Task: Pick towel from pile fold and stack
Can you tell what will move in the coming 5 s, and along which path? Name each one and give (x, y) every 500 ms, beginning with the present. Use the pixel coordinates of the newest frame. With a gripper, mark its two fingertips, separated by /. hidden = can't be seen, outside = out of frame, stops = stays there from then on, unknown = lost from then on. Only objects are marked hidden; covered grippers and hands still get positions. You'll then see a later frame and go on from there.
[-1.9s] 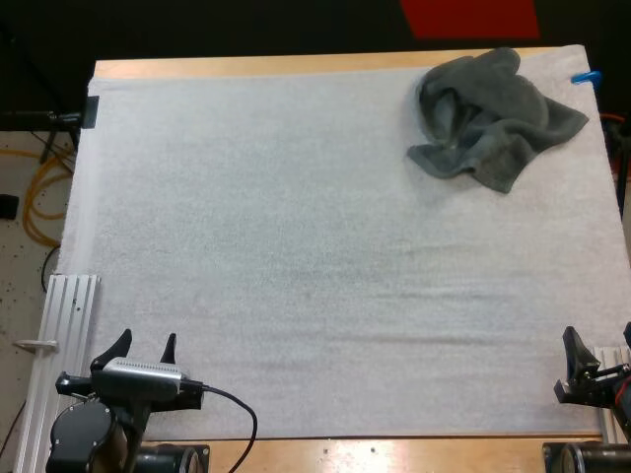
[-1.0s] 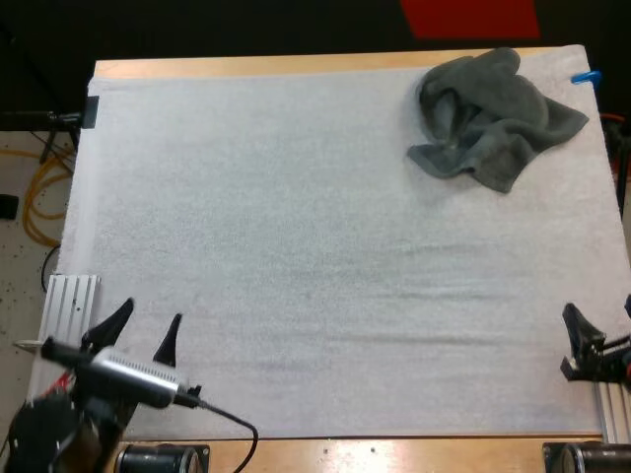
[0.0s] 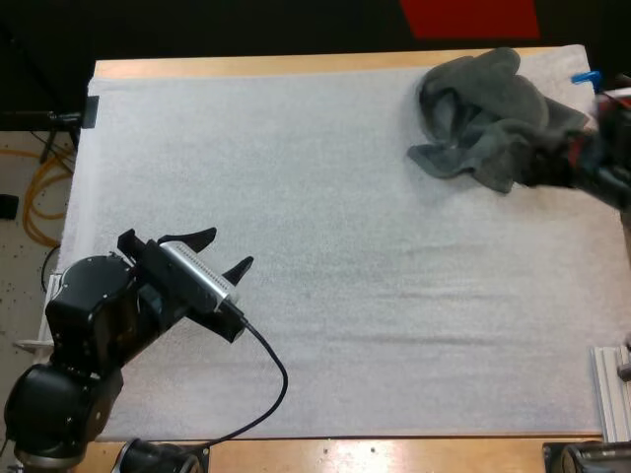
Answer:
dark gray towel: (498, 145) (498, 145) (495, 144) (491, 143) (499, 164) (472, 219) (361, 289) stops
robot's left gripper: (215, 234)/(250, 258) (225, 234)/(258, 257) (235, 240)/(266, 264) (235, 234)/(266, 259) (245, 242)/(274, 267) (247, 256)/(275, 280) (247, 259)/(274, 282) (247, 259)/(274, 282) (247, 260)/(274, 283) (246, 300)/(273, 319) (245, 306)/(272, 324)
robot's right gripper: (518, 150)/(567, 125) (475, 143)/(518, 138) (472, 149)/(496, 151) (475, 128)/(476, 127) (523, 108)/(524, 108) (463, 185)/(464, 185) (313, 293)/(335, 267) (353, 278)/(396, 237) (440, 283)/(489, 255) (440, 292)/(469, 277) (437, 295)/(438, 294)

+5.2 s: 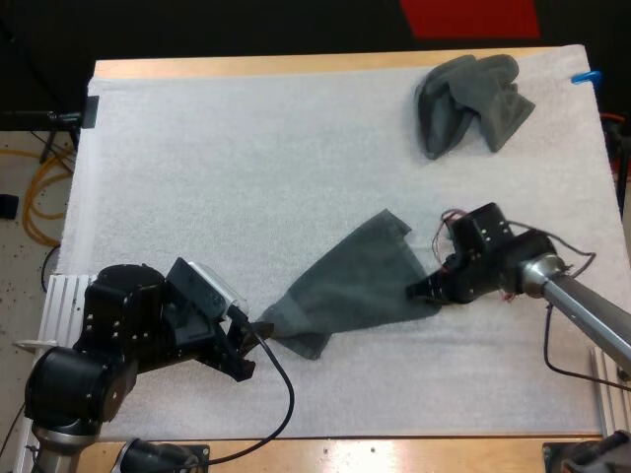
dark gray towel: (359, 287) (390, 275) (410, 289) (410, 289) (410, 289) (410, 289) (411, 288) (413, 292) (416, 299) (420, 301) (423, 304)
robot's left gripper: (245, 306)/(272, 324) (245, 306)/(272, 324) (245, 306)/(272, 324) (245, 306)/(272, 324) (241, 304)/(268, 321) (239, 302)/(267, 320) (239, 302)/(267, 320) (242, 290)/(270, 308) (301, 245)/(326, 264) (379, 205)/(404, 224) (427, 200)/(449, 220)
robot's right gripper: (433, 289)/(433, 289) (495, 140)/(496, 139) (540, 113)/(540, 113) (487, 187)/(534, 158) (513, 220)/(546, 205) (501, 252)/(531, 239) (498, 251)/(523, 241) (520, 274)/(520, 274) (544, 288)/(544, 288) (553, 303)/(553, 303) (554, 305)/(554, 305)

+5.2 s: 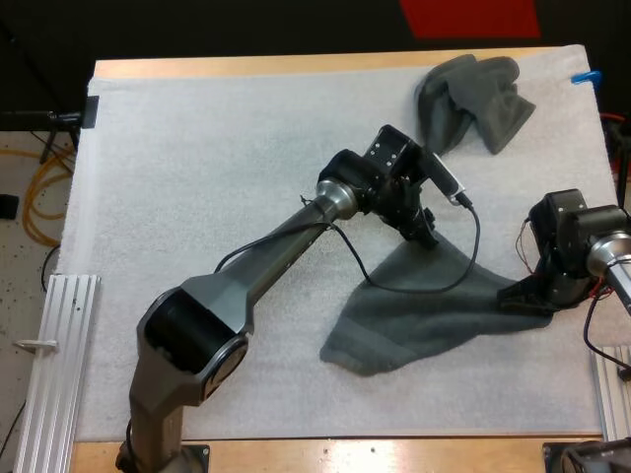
dark gray towel: (424, 305) (424, 305) (424, 305) (429, 297) (437, 251) (457, 193) (411, 255) (400, 300) (389, 299) (370, 278) (364, 264)
robot's left gripper: (428, 205)/(451, 225) (437, 226)/(459, 247) (436, 233)/(451, 247) (450, 225)/(450, 225) (448, 168)/(448, 168) (405, 132)/(406, 132) (356, 207)/(356, 207) (341, 294)/(342, 294) (332, 267)/(332, 267) (321, 189)/(322, 189) (326, 182)/(326, 182)
robot's right gripper: (554, 305)/(554, 305) (553, 305)/(553, 305) (553, 305)/(553, 305) (553, 305)/(553, 305) (557, 266)/(557, 266) (555, 187)/(555, 187) (509, 230)/(509, 230) (481, 275)/(481, 275) (451, 278)/(451, 278) (436, 199)/(436, 199) (425, 185)/(425, 185)

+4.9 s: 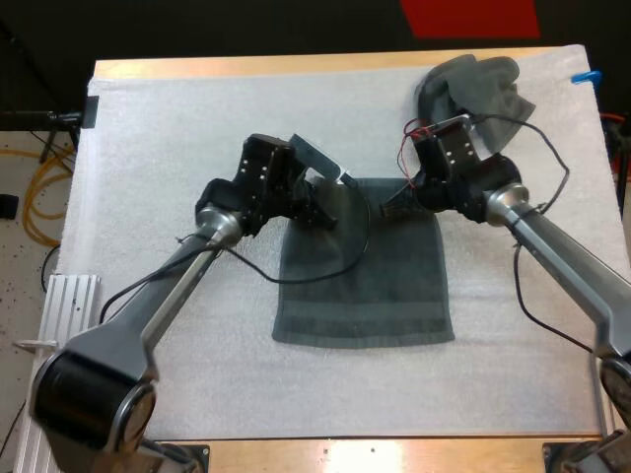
robot's left gripper: (324, 181)/(325, 181) (315, 172)/(327, 179) (254, 123)/(294, 139) (181, 179)/(229, 191) (175, 279)/(220, 290) (202, 309)/(241, 320) (206, 303)/(245, 314) (206, 303)/(245, 314) (216, 313)/(253, 321) (250, 299)/(283, 305) (278, 325)/(307, 325)
robot's right gripper: (424, 184)/(424, 184) (430, 173)/(433, 171) (433, 173)/(487, 136) (464, 205)/(532, 167) (489, 307)/(555, 278) (462, 327)/(521, 318) (423, 327)/(472, 327) (424, 323)/(451, 328) (446, 329)/(447, 330) stops

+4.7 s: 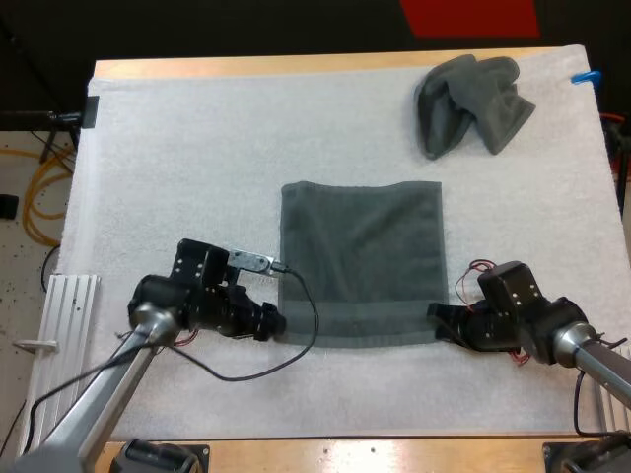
dark gray towel: (363, 265) (363, 265) (362, 266) (362, 265) (362, 262) (363, 258) (362, 252) stops
robot's left gripper: (260, 311)/(292, 314) (283, 327)/(311, 326) (297, 326)/(299, 326) (305, 351)/(306, 352) (309, 329)/(311, 329) (304, 259)/(305, 258) (298, 246)/(299, 246) (291, 244)/(306, 238) (291, 195)/(309, 195) (242, 198)/(277, 213) (186, 261)/(232, 266)
robot's right gripper: (446, 329)/(447, 330) (446, 329)/(447, 330) (446, 329)/(447, 329) (445, 332)/(446, 332) (436, 317)/(437, 317) (445, 251)/(446, 251) (444, 228)/(444, 228) (428, 209)/(445, 214) (435, 176)/(463, 171) (461, 207)/(514, 187) (494, 252)/(555, 233)

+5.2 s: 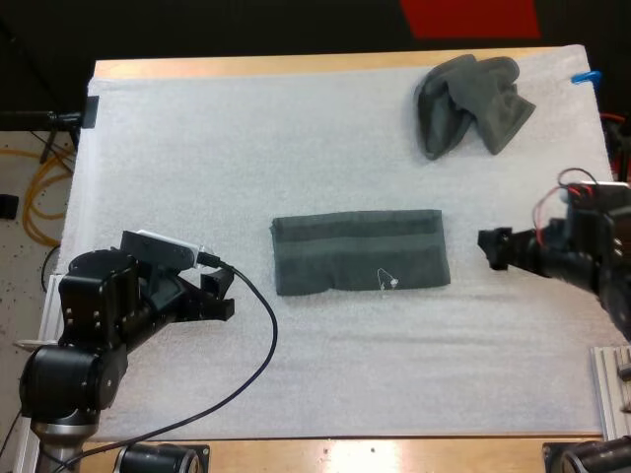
dark gray towel: (362, 251) (362, 251) (362, 251) (362, 251) (382, 252) (403, 252) (418, 253) (414, 255) (410, 258) stops
robot's right gripper: (485, 242)/(544, 223) (452, 243)/(496, 234) (450, 221)/(482, 230) (428, 230)/(458, 237) (411, 241)/(440, 245) (437, 250)/(438, 250) (523, 239)/(524, 238) (469, 241)/(469, 241) (400, 260)/(400, 260) (384, 264)/(398, 260) (372, 263)/(402, 252)

